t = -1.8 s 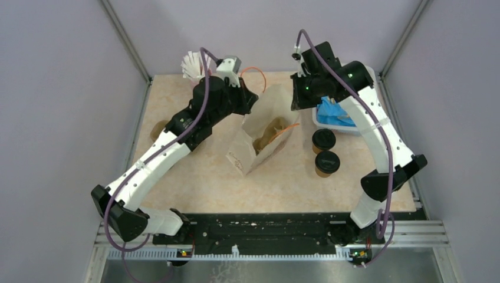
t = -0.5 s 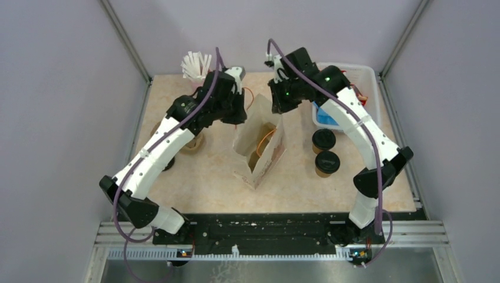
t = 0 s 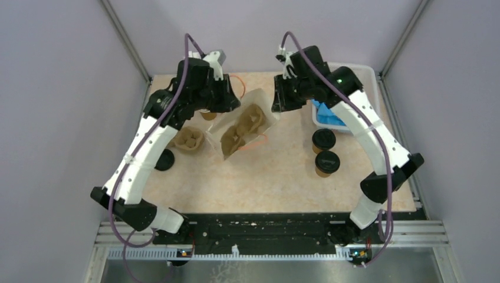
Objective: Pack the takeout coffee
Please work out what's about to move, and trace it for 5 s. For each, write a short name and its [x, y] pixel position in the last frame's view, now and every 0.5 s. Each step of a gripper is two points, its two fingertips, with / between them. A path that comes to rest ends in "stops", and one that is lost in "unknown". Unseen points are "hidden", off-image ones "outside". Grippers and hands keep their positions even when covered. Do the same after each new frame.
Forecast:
paper bag with orange handles: [243, 125] [235, 131] [241, 129] [247, 127] [250, 122] [254, 115] [258, 105] [261, 99] [260, 113] [258, 127] [253, 101]
brown pulp cup carrier: [242, 131] [241, 134] [244, 133] [248, 132] [251, 126] [256, 119] [264, 110] [271, 103] hidden hidden [257, 107]
robot's left gripper: [234, 103]/[239, 103] [218, 112]/[237, 112] [223, 106]/[232, 107] [235, 103]/[235, 103] [242, 104]/[242, 104] [238, 86]/[238, 86] [238, 111]/[238, 111] [237, 81]/[237, 81] [238, 91]/[238, 91] [236, 117]/[236, 117] [230, 104]/[230, 104]
robot's right gripper: [273, 109]/[278, 108] [275, 114]/[296, 111] [259, 121]/[278, 130] [263, 113]/[275, 132] [258, 118]/[274, 131] [269, 109]/[269, 109] [295, 118]/[295, 119] [290, 96]/[290, 96] [277, 103]/[277, 103] [287, 113]/[288, 113] [290, 106]/[290, 106]

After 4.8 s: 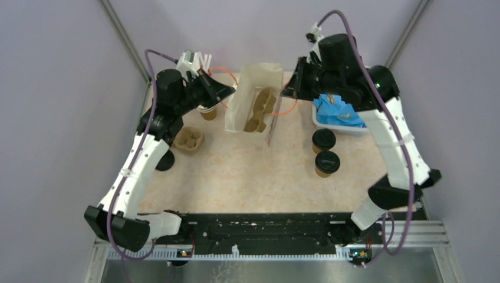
paper bag with orange handles: [254, 102] [252, 99] [249, 101] [259, 135] [264, 140] [252, 140] [241, 139] [248, 121] [252, 120] [251, 139] [251, 140]
brown pulp cup carrier: [260, 111] [250, 100] [241, 97] hidden hidden hidden [237, 149] [247, 131] [252, 131] [250, 152] [251, 151]
robot's left gripper: [233, 89]/[233, 89] [235, 106]/[235, 106] [231, 86]/[231, 86] [222, 88]/[222, 88] [225, 128]/[225, 128] [219, 97]/[219, 97] [226, 109]/[226, 109] [232, 73]/[232, 73] [228, 74]/[232, 74] [225, 105]/[243, 104] [221, 109]/[240, 107]
robot's right gripper: [282, 93]/[282, 93] [281, 105]/[281, 105] [277, 101]/[277, 101] [267, 86]/[267, 86] [253, 128]/[253, 128] [275, 97]/[276, 97] [273, 120]/[273, 120] [278, 85]/[278, 84] [284, 104]/[285, 104] [274, 110]/[289, 110] [259, 111]/[282, 110]

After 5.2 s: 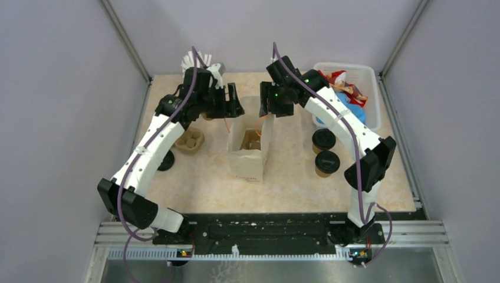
paper bag with orange handles: [251, 140] [250, 122] [250, 108] [251, 105] [252, 114] [256, 123] [259, 120] [259, 120] [258, 120] [255, 120] [253, 120]
brown pulp cup carrier: [251, 150] [249, 131] [251, 113] [254, 105] [253, 113] hidden hidden hidden hidden hidden hidden
robot's left gripper: [227, 113]/[243, 112] [237, 115]/[238, 115] [239, 85]/[239, 85] [240, 82]/[240, 82] [242, 94]/[242, 94] [224, 90]/[246, 93] [217, 127]/[237, 113] [233, 133]/[242, 121] [233, 123]/[234, 122] [226, 117]/[226, 117] [225, 116]/[225, 116]
robot's right gripper: [261, 115]/[276, 115] [266, 112]/[269, 112] [261, 97]/[280, 96] [265, 99]/[290, 96] [291, 97]/[317, 92] [309, 134]/[334, 133] [317, 147]/[340, 145] [320, 150]/[345, 148] [313, 149]/[340, 145] [315, 157]/[340, 158] [318, 160]/[342, 162]

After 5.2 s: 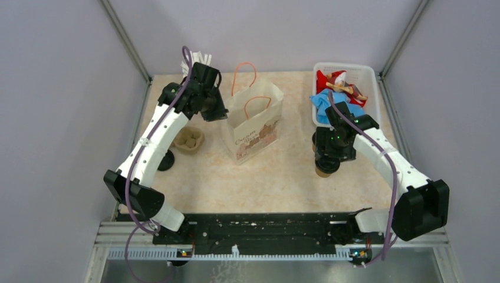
paper bag with orange handles: [252, 120] [252, 120] [253, 120] [253, 120] [254, 119] [254, 119] [254, 119] [254, 119] [254, 120] [246, 129] [245, 131]
brown coffee cup with black lid: [327, 164] [327, 164] [327, 164] [328, 164] [328, 164] [328, 164] [322, 155] [314, 143] [307, 130] [268, 137] hidden
robot's left gripper: [225, 116]/[226, 116] [226, 116]/[226, 116] [226, 116]/[227, 116] [227, 116]/[227, 116] [228, 117]/[228, 117] [228, 117]/[229, 117] [221, 121]/[235, 116] [222, 122]/[233, 119] [223, 112]/[223, 112] [215, 115]/[215, 115] [219, 115]/[219, 115]
robot's right gripper: [319, 158]/[341, 160] [320, 160]/[341, 161] [318, 160]/[340, 161] [319, 158]/[341, 159] [320, 160]/[342, 161] [320, 160]/[341, 161] [322, 160]/[340, 160] [324, 145]/[344, 145] [311, 133]/[329, 125] [265, 140]/[279, 122] [263, 158]/[274, 136]

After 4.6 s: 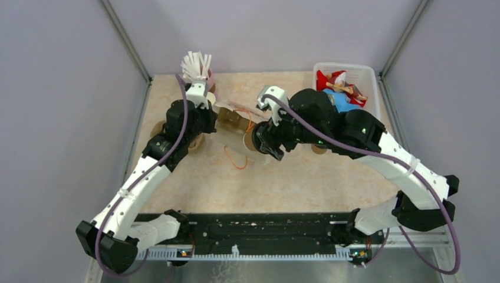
brown pulp cup carrier: [241, 126] [242, 126] [244, 125] [246, 127] [249, 129] [250, 130] [251, 131] stops
robot's left gripper: [217, 114]/[217, 114] [220, 115]/[220, 115] [221, 115]/[221, 115] [224, 114]/[224, 114] [225, 120]/[225, 120] [224, 131]/[224, 131] [223, 135]/[223, 135] [223, 137]/[223, 137] stops
robot's right gripper: [263, 146]/[275, 127] [265, 160]/[275, 138] [248, 150]/[255, 128] [252, 141]/[257, 120] [250, 143]/[255, 123] [248, 147]/[250, 127] [250, 149]/[249, 130] [257, 141]/[255, 122] [262, 134]/[259, 117] [262, 131]/[259, 114] [265, 137]/[262, 119]

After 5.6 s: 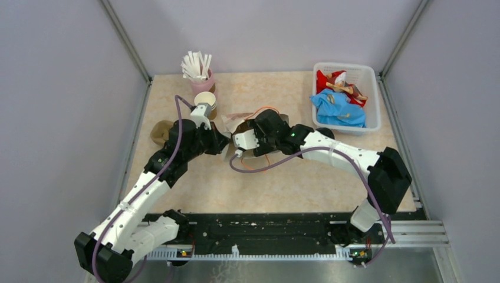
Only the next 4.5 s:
paper bag with orange handles: [254, 136] [254, 137] [255, 137] [255, 137] [255, 137] [254, 137] [255, 135] [255, 136] [253, 141] [248, 144]
robot's left gripper: [229, 139]/[229, 139] [230, 141]/[230, 141] [229, 140]/[229, 140] [230, 139]/[230, 139] [230, 139]/[230, 139] [230, 139]/[230, 139] [230, 139]/[230, 139] [232, 133]/[232, 133] [229, 136]/[229, 136] [204, 136]/[220, 131]
robot's right gripper: [268, 138]/[264, 120] [265, 134]/[262, 117] [268, 134]/[264, 117] [268, 137]/[264, 121] [269, 135]/[266, 118] [268, 139]/[266, 122] [263, 137]/[261, 120] [264, 147]/[263, 130] [266, 161]/[267, 143] [261, 161]/[263, 144]

